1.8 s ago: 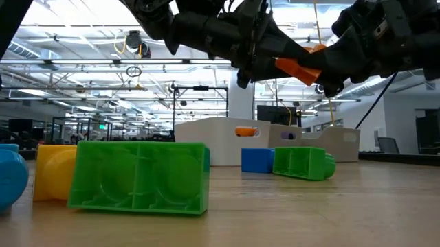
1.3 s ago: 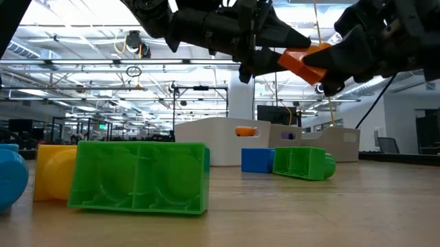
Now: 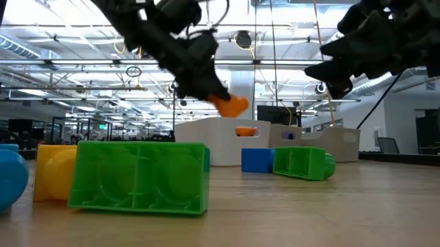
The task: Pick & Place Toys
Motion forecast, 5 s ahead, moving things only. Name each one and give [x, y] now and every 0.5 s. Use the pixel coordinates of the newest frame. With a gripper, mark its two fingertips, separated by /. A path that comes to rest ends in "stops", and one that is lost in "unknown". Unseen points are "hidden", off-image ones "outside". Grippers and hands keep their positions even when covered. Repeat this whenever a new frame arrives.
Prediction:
long red-orange brick: hidden hidden hidden hidden hidden hidden [329, 167] [322, 167] hidden [276, 165] [267, 165]
green two-stud block: [304, 163] [304, 163] [304, 163] [304, 163] [304, 164] [303, 165] [303, 165] [303, 165] [303, 165] [309, 165] [322, 167]
blue single-stud block: [260, 161] [260, 161] [260, 161] [257, 161] [254, 161] [250, 161] [250, 161] [250, 161] [247, 161] [243, 161] [243, 161]
robot's left gripper: [227, 102]/[231, 97] [225, 119]/[238, 109] [229, 113]/[244, 101] [229, 114]/[244, 101] [231, 112]/[245, 99] stops
robot's right gripper: [316, 53]/[303, 71] [314, 60]/[302, 76] [319, 149]/[310, 151] [321, 111]/[307, 119] [300, 161]/[292, 160] [321, 110]/[306, 124] [352, 159]/[320, 151] [322, 169]/[301, 155] [290, 174]/[277, 163] [293, 176]/[277, 170] [294, 167]/[276, 166]

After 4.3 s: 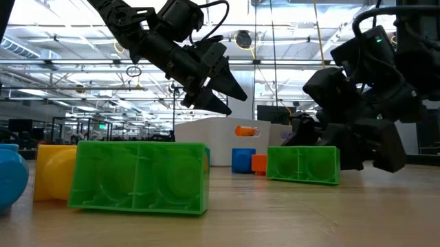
long red-orange brick: [279, 165] [270, 165] [261, 165] [258, 162] [254, 158] [256, 132] [262, 90] [265, 65] [256, 76] [231, 104] [213, 123]
green two-stud block: [303, 165] [317, 166] [331, 168] stops
robot's left gripper: [232, 111]/[246, 98] [232, 111]/[246, 98] [232, 111]/[246, 98] [232, 111]/[247, 97] [232, 111]/[247, 97] [244, 97]/[259, 71] [254, 83]/[267, 50] [255, 79]/[265, 56] [258, 69]/[261, 61] [230, 108]/[235, 104] [214, 124]/[226, 118]
robot's right gripper: [289, 177]/[274, 167] [315, 171]/[291, 172] [291, 166]/[264, 168] [274, 172]/[257, 172] [265, 170]/[256, 169] [276, 127]/[271, 124] [272, 71]/[273, 67] [271, 71]/[271, 68] [273, 73]/[274, 69] [288, 48]/[288, 50] [288, 52]/[288, 54]

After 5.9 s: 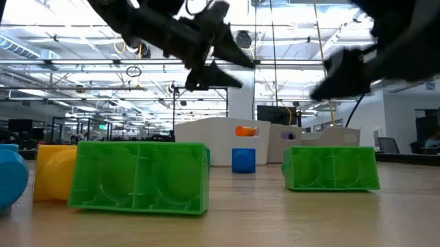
green two-stud block: [331, 168] [331, 168] [324, 148] [309, 99] [290, 68] [272, 61] [234, 62] [203, 105] hidden hidden hidden
robot's left gripper: [242, 85]/[254, 68] [248, 64]/[262, 41] [248, 63]/[262, 38] [249, 64]/[263, 34] [270, 77]/[286, 43] [275, 75]/[285, 49] [251, 63]/[258, 51] [207, 116]/[216, 113] [199, 123]/[219, 115] [205, 117]/[227, 104] [206, 116]/[228, 103]
robot's right gripper: [353, 80]/[310, 99] [358, 185]/[315, 183] [320, 179]/[305, 177] [309, 102]/[302, 98] [286, 82]/[283, 75] [269, 64]/[269, 57] [267, 63]/[272, 56] [258, 55]/[261, 54] [254, 69]/[255, 71] [263, 87]/[254, 93] [255, 154]/[248, 151]

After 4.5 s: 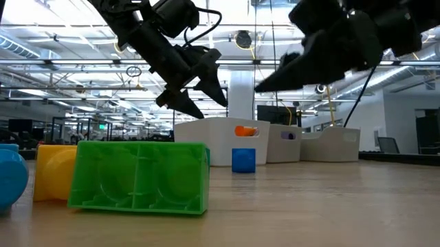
blue single-stud block: [243, 161] [243, 161] [242, 161] [242, 161] [242, 161] [258, 121] [266, 76] [261, 54] [245, 68] [227, 90] [208, 113]
robot's left gripper: [205, 117]/[227, 104] [206, 116]/[228, 103] [206, 116]/[228, 103] [207, 115]/[229, 101] [207, 115]/[229, 101] [209, 113]/[232, 98] [242, 79]/[259, 44] [259, 70]/[274, 28] [272, 60]/[278, 38] [265, 63]/[269, 48] [215, 118]/[223, 114]
robot's right gripper: [263, 87]/[254, 93] [255, 154]/[248, 151] [279, 103]/[259, 113] [250, 147]/[241, 145] [247, 162]/[239, 158] [260, 121]/[255, 120] [271, 67]/[270, 62] [264, 49]/[265, 45] [266, 54]/[267, 49] [268, 49]/[269, 46] [277, 22]/[277, 27]

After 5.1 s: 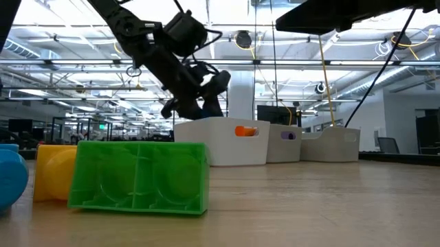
robot's left gripper: [214, 122]/[224, 118] [213, 111]/[231, 100] [146, 119]/[164, 109] [109, 152]/[134, 154] [146, 143]/[164, 143] [136, 146]/[160, 144] [134, 165]/[156, 167] [132, 143]/[150, 144] [153, 134]/[132, 145] [160, 155]/[142, 166] [149, 168]/[145, 174]
robot's right gripper: [277, 23]/[276, 28] [278, 32]/[277, 35] [279, 35]/[278, 38] [278, 31]/[277, 35] stops

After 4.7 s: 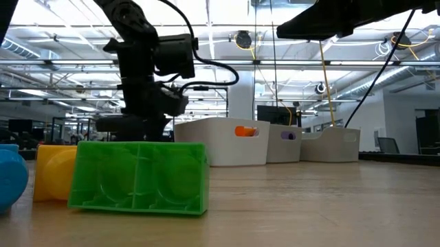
robot's left gripper: [153, 165]/[138, 175] [146, 167]/[145, 172] [180, 97]/[180, 96] [169, 111]/[177, 106] [151, 166]/[173, 166] [157, 157]/[163, 157] [154, 130]/[159, 127] [123, 140]/[139, 139] [121, 163]/[131, 163] [149, 141]/[157, 139] [195, 93]/[203, 90]

